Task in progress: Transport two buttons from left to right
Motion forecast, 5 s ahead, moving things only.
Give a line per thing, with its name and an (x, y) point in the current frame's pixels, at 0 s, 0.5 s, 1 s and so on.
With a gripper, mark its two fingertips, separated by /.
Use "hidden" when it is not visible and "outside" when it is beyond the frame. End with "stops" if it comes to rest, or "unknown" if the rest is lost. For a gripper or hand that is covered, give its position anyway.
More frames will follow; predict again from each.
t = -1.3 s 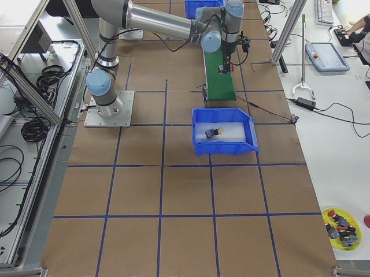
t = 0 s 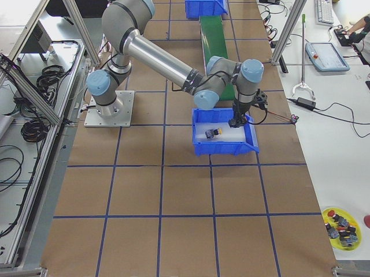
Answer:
red-capped push button: (237, 122) (236, 128) (236, 134) stops
robot's right gripper: (236, 120)/(237, 127) (237, 129)/(238, 135) (235, 132)/(236, 138) (235, 129)/(236, 139) (238, 115)/(240, 130) (238, 82)/(239, 97) (215, 50)/(213, 64) (200, 39)/(198, 52) (196, 37)/(196, 49) stops

